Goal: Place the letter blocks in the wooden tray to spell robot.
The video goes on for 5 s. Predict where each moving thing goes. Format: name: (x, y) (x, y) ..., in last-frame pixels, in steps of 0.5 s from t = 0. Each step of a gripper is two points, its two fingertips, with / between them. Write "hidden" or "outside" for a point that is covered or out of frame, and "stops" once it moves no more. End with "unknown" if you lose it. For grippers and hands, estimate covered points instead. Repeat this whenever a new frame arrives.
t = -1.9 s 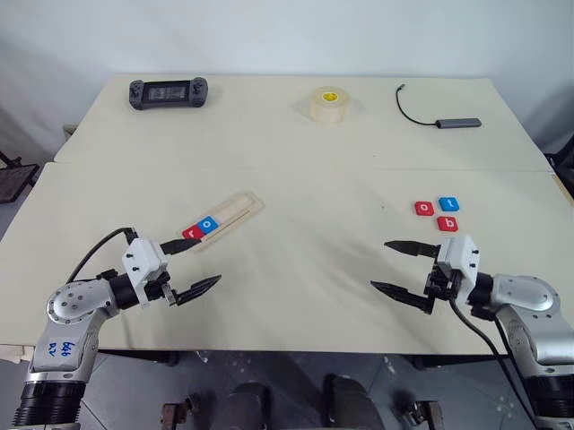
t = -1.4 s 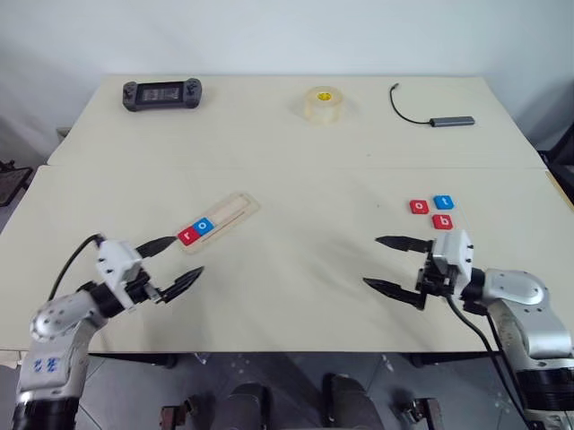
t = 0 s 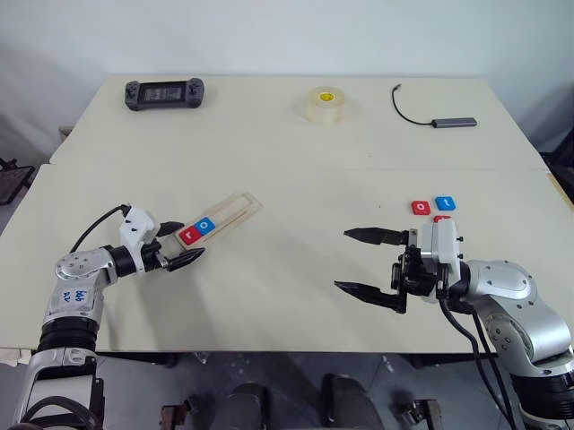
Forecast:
wooden tray: (219, 221) (225, 223) (326, 262) (333, 273) (336, 275) (333, 274) stops
red letter r block: (190, 235) (196, 236) (287, 260) (296, 268) (299, 270) (296, 270) stops
blue letter o block: (205, 226) (211, 228) (307, 260) (314, 269) stops
red letter b block: (444, 222) (446, 224) (451, 226) (450, 225) (452, 226) (448, 224) (445, 222) (446, 223) (447, 228) (445, 235) (432, 267)
left gripper: (185, 225)/(205, 249) (191, 227)/(209, 250) (291, 245)/(292, 281) (294, 254)/(294, 292) (257, 247)/(259, 287) (253, 237)/(260, 279) (256, 237)/(266, 278) (257, 236)/(269, 276) (262, 235)/(273, 276) (269, 235)/(279, 277) (274, 237)/(281, 279)
right gripper: (343, 233)/(334, 282) (347, 236)/(336, 284) (404, 279)/(389, 321) (425, 285)/(401, 322) (483, 287)/(445, 314) (501, 228)/(459, 235) (466, 209)/(452, 212) (446, 214)/(439, 216) (441, 224)/(431, 227) (440, 231)/(432, 233) (425, 263)/(417, 263)

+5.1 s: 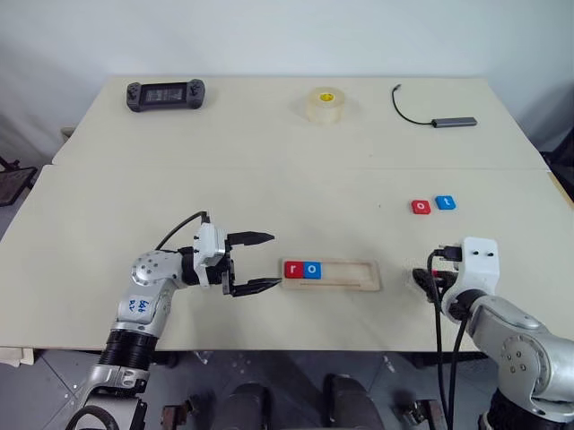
red letter b block: (429, 274) (430, 273) (431, 272) (411, 262) (355, 266) (338, 271) (337, 272) (335, 271) stops
right gripper: (422, 271)/(413, 271) (427, 265)/(421, 276) (433, 260)/(429, 281) (415, 253)/(413, 273) (359, 256)/(360, 276) (351, 254)/(350, 280) (364, 243)/(360, 280) (433, 232)/(409, 260) (482, 219)/(443, 236) (454, 196)/(439, 201) (436, 199)/(428, 202)

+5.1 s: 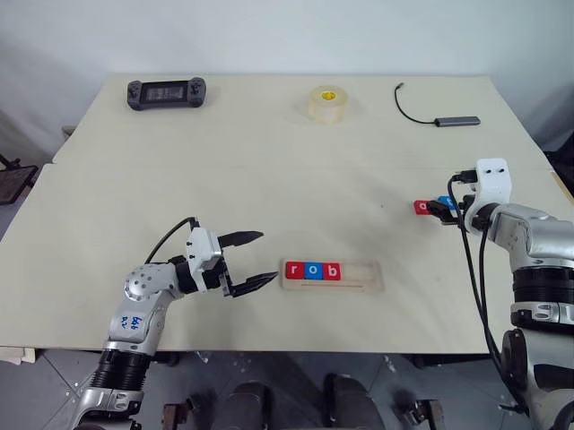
red letter o block: (423, 207) (422, 207) (419, 207) (422, 232) (410, 271) (409, 271) (399, 267) (384, 261) (365, 265) (353, 269) (353, 272)
left gripper: (264, 234)/(278, 272) (264, 234)/(279, 273) (264, 234)/(279, 273) (265, 234)/(280, 273) (270, 231)/(282, 271) (273, 236)/(282, 278) (274, 237)/(283, 280) stops
right gripper: (434, 202)/(426, 204) (427, 203)/(418, 206) (417, 203)/(409, 206) (419, 228)/(412, 231) (404, 268)/(391, 268) (428, 249)/(415, 284) (410, 249)/(406, 280) (392, 249)/(392, 272) (370, 256)/(372, 276) (358, 257)/(361, 280) (382, 249)/(379, 285)

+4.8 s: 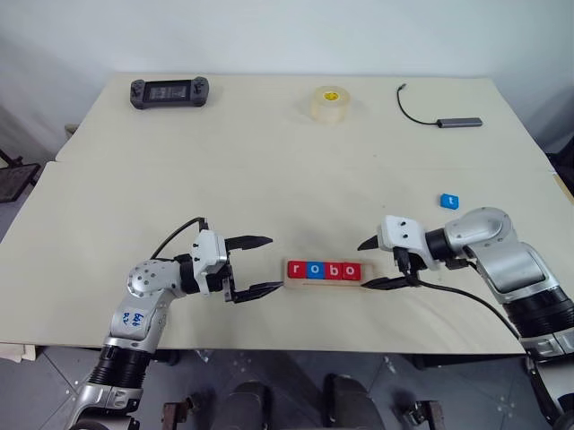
blue letter t block: (449, 202) (456, 204) (447, 201) (446, 201) (444, 200) (442, 199) hidden (424, 275) (424, 275) (426, 277) (419, 276)
left gripper: (273, 240)/(283, 283) (272, 242)/(283, 283) (263, 233)/(276, 272) (265, 231)/(279, 271) (266, 231)/(280, 270) (266, 230)/(282, 270) (269, 231)/(283, 271) (272, 233)/(284, 274) (273, 234)/(284, 275) (274, 238)/(285, 280) (274, 240)/(285, 283)
right gripper: (357, 249)/(361, 286) (419, 249)/(407, 284) (503, 274)/(458, 289) (493, 194)/(451, 204) (465, 194)/(440, 201) (436, 193)/(429, 198) (438, 208)/(431, 211) (420, 253)/(409, 256) (415, 263)/(405, 284) (423, 258)/(420, 292) (417, 258)/(418, 290)

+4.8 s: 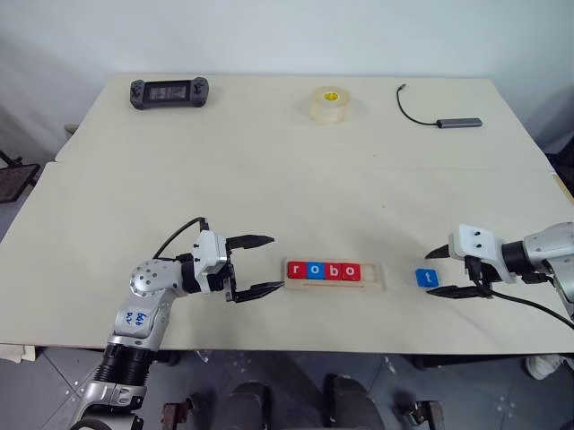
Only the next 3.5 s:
blue letter t block: (427, 278) (406, 273) (385, 269) (373, 268) (370, 270) (368, 271) (370, 272) (373, 273)
left gripper: (274, 240)/(285, 283) (273, 241)/(284, 283) (272, 242)/(284, 283) (272, 241)/(284, 283) (273, 240)/(285, 283) (274, 240)/(286, 283) (272, 240)/(284, 283) (259, 241)/(270, 283)
right gripper: (425, 258)/(426, 292) (405, 258)/(406, 286) (384, 257)/(386, 280) (375, 257)/(377, 276) (376, 256)/(377, 270) (372, 259)/(372, 268) (370, 266)/(370, 275) (387, 263)/(386, 288)

